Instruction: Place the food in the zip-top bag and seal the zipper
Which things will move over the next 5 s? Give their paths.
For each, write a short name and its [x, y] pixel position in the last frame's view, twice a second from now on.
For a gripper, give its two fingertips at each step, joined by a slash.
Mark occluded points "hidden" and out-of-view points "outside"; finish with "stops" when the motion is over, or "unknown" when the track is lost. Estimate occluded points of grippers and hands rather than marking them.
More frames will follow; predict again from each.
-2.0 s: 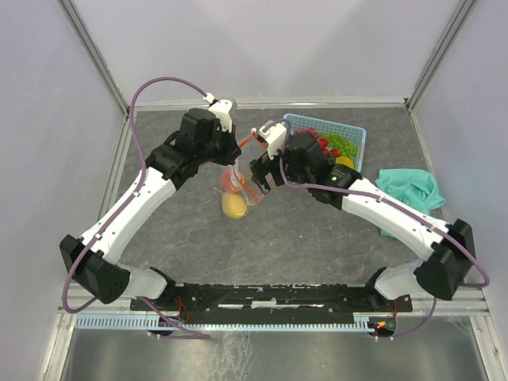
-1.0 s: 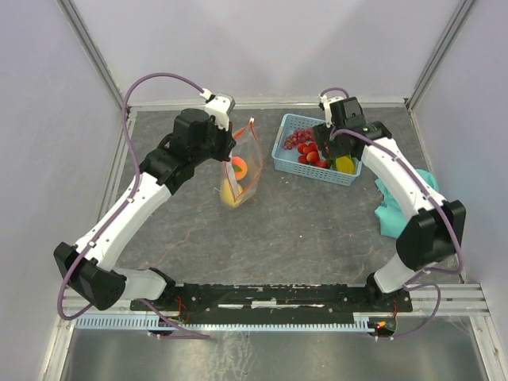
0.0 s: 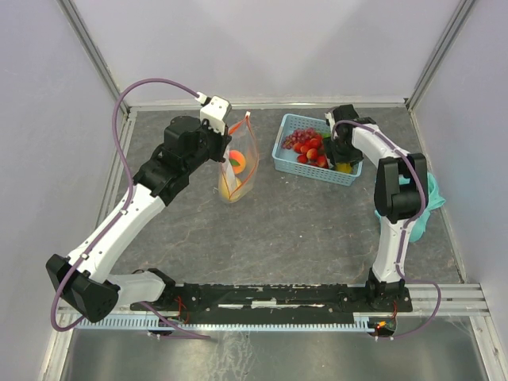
clear zip-top bag with orange zipper: [238, 160] [238, 161] [238, 161] [240, 161] [244, 164] [245, 169] [245, 176] [243, 179] stops
yellow starfruit: [343, 164] [343, 164] [346, 164] [350, 157] [316, 127] [282, 124] [256, 135] [246, 144] [244, 153] [241, 162] [239, 171]
orange peach: [235, 162] [235, 163] [235, 164] [237, 164] [241, 167] [242, 173] [240, 182] [235, 187] [233, 189] [230, 190] [228, 192]
yellow lemon: [230, 187] [230, 188] [230, 189] [232, 189] [236, 192] [238, 198] [239, 205] [239, 209] [238, 210] stops
robot's left gripper: [230, 137]/[230, 137] [231, 138]/[231, 138] [231, 138]/[231, 138] [233, 138]/[233, 138] [238, 140]/[238, 140] [240, 142]/[240, 142] [240, 145]/[240, 145] [234, 149]/[234, 149] [227, 150]/[227, 150] stops
robot's right gripper: [335, 170]/[352, 165] [334, 170]/[350, 167] [338, 165]/[353, 162] [341, 153]/[358, 152] [312, 126]/[330, 122] [263, 128]/[279, 121] [244, 141]/[258, 133] [237, 148]/[250, 140] [233, 149]/[248, 141] [234, 149]/[252, 138] [251, 155]/[267, 147]

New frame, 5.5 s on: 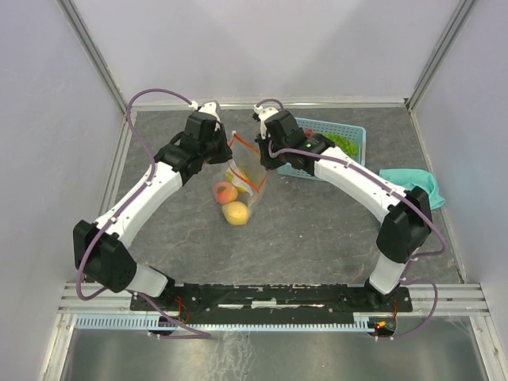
clear zip-top bag with orange zipper: [240, 182] [252, 176] [252, 176] [248, 178] [241, 178] [238, 179] [238, 181] [238, 182] [239, 181] stops
yellow starfruit: [237, 179] [253, 173] [251, 174] [247, 181] [238, 180] [235, 180] [237, 182] [238, 184] [239, 184] [240, 184] [243, 181]
red grape bunch: [300, 139] hidden hidden hidden [297, 141] [297, 141] [297, 141] [296, 141] [295, 141] [301, 135] [310, 123]
orange peach: [225, 193] [243, 189] [240, 190] [236, 193] [225, 192] [222, 191] [223, 193] [224, 194] [224, 194] [226, 193] [228, 190]
yellow lemon: [235, 213] [253, 208] [251, 210] [248, 211] [237, 212] stops
robot's right gripper: [263, 161]/[263, 161] [271, 152]/[271, 152] [274, 157]/[274, 157] [275, 149]/[293, 140] [306, 133]/[326, 129] [306, 132]/[326, 134] [302, 130]/[320, 136] [301, 131]/[314, 136] [307, 132]/[308, 132] [307, 120]/[308, 120] [317, 101]/[319, 101]

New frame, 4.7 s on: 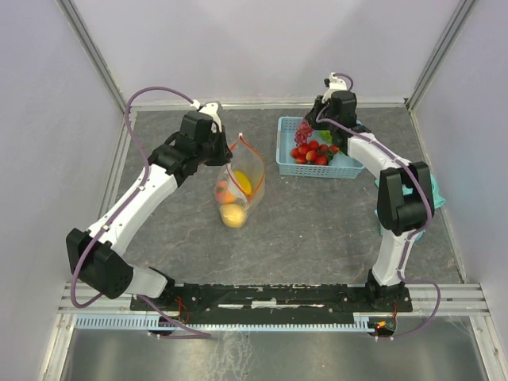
clear zip-top bag with orange zipper: [240, 181] [244, 178] [247, 174] [248, 174] [248, 174] [246, 175] [243, 176] [242, 176] [246, 176] [257, 174] [250, 178]
yellow starfruit: [240, 183] [245, 179] [248, 174] [250, 174] [250, 174] [245, 174] [239, 174] [237, 174] [241, 173] [259, 170] [246, 175]
red grape bunch: [303, 133] [310, 121] [288, 127] [261, 144] [255, 166] [254, 177] [251, 184] [252, 185] [256, 181] [265, 181] [253, 184]
orange peach: [226, 192] [230, 187] [233, 183] [234, 181] [234, 182] [231, 182] [227, 182] [226, 182] [230, 182] [247, 183] [235, 188]
yellow lemon: [233, 215] [235, 210] [237, 206] [238, 205] [239, 205] [237, 205] [235, 205] [233, 206] [236, 206] [254, 207] [241, 211]
robot's left gripper: [231, 155]/[231, 155] [235, 152]/[235, 152] [240, 149]/[240, 149] stops
robot's right gripper: [309, 116]/[310, 116] [319, 98]/[321, 98] [284, 112]/[285, 111] [255, 126]/[256, 126] [250, 151]/[251, 150] [255, 169]/[256, 168] [254, 181]/[263, 177] [259, 161]/[276, 154] [272, 168]/[275, 167] [275, 158]/[275, 158] [278, 164]/[279, 163]

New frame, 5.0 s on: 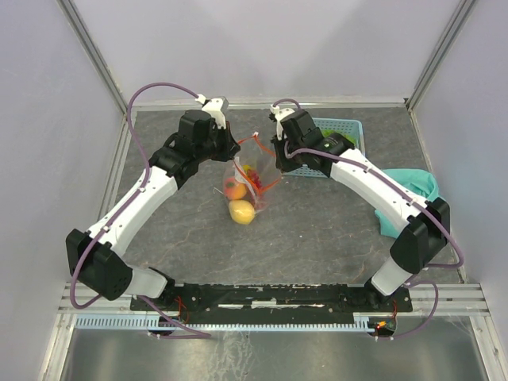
green grape bunch: [337, 141] [337, 141] [337, 141] [337, 141] [337, 141] [336, 143] [340, 135] [328, 126] [296, 128] [269, 141] [260, 158]
robot's right gripper: [278, 164]/[279, 164] [279, 144]/[291, 139] [320, 134]/[333, 130] [337, 135]/[352, 131] [329, 143]/[345, 139] [333, 145]/[338, 144] [337, 138]/[342, 137] [334, 120]/[339, 121] [294, 125]/[299, 126] [263, 137]/[268, 139] [255, 164]/[260, 165]

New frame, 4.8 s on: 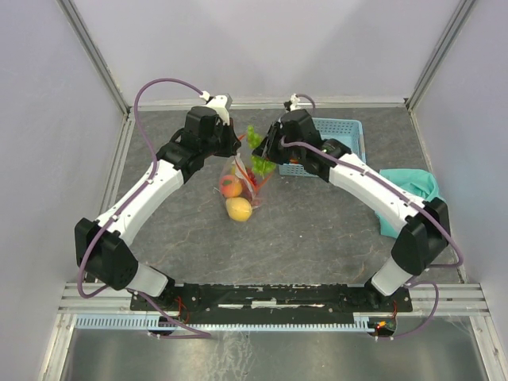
yellow starfruit: [240, 174] [240, 174] [239, 174] [239, 174] [239, 174] [242, 171] [247, 167] [245, 163] [247, 167] [250, 171] [250, 171]
green grape bunch: [260, 152] [259, 167] [257, 177] [255, 182] [254, 182] [256, 181] [260, 180] [255, 179] [247, 185] [246, 189] [245, 189]
orange peach: [231, 186] [231, 186] [230, 186] [230, 186] [230, 186] [233, 185] [237, 183] [233, 179] [229, 175] stops
yellow lemon: [239, 209] [239, 209] [238, 209] [238, 209] [238, 209] [240, 207] [244, 205] [234, 200] [219, 193] [215, 191] [215, 191]
robot's left gripper: [240, 143]/[240, 143] [240, 143]/[240, 143] [241, 145]/[241, 145] [241, 144]/[241, 144] [241, 146]/[241, 146] [233, 153]/[239, 152] [242, 168]/[249, 168] [236, 153]/[236, 153] [229, 161]/[229, 161] stops
robot's right gripper: [256, 151]/[261, 153] [255, 170]/[263, 173] [251, 169]/[268, 173] [263, 145]/[280, 144] [269, 160]/[272, 160] [269, 158]/[269, 158] [269, 156]/[269, 156] [274, 157]/[274, 157] [269, 159]/[276, 159] [300, 138]/[316, 139] [316, 142]/[329, 140]

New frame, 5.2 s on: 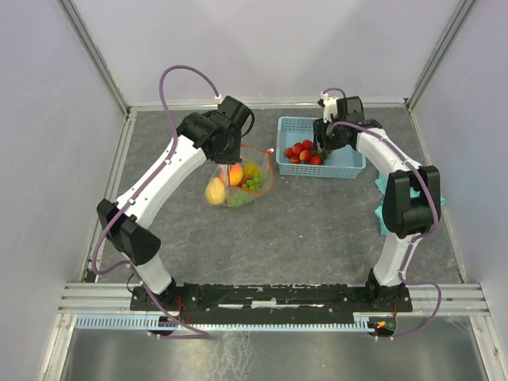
red lychee cluster: [308, 152] [306, 152] [308, 152] [306, 133] [286, 153] [266, 170] [262, 172] [260, 173] [254, 177] [249, 178] [253, 175]
robot's left gripper: [230, 162]/[230, 162] [231, 161]/[231, 161] [231, 161]/[231, 161] [233, 160]/[233, 160] [237, 160]/[237, 160] [238, 164]/[238, 164] [239, 168]/[239, 168] [243, 168]/[243, 168] [245, 168]/[245, 168] [243, 168]/[243, 168] [254, 171]/[254, 171]
robot's right gripper: [314, 149]/[325, 146] [313, 156]/[318, 154] [317, 153]/[318, 152] [322, 131]/[324, 130] [308, 145]/[310, 145] [282, 162]/[284, 162] [280, 167]/[281, 167] [274, 162]/[276, 162] [260, 172]/[262, 172] [253, 174]/[255, 174] [267, 168]/[269, 169]

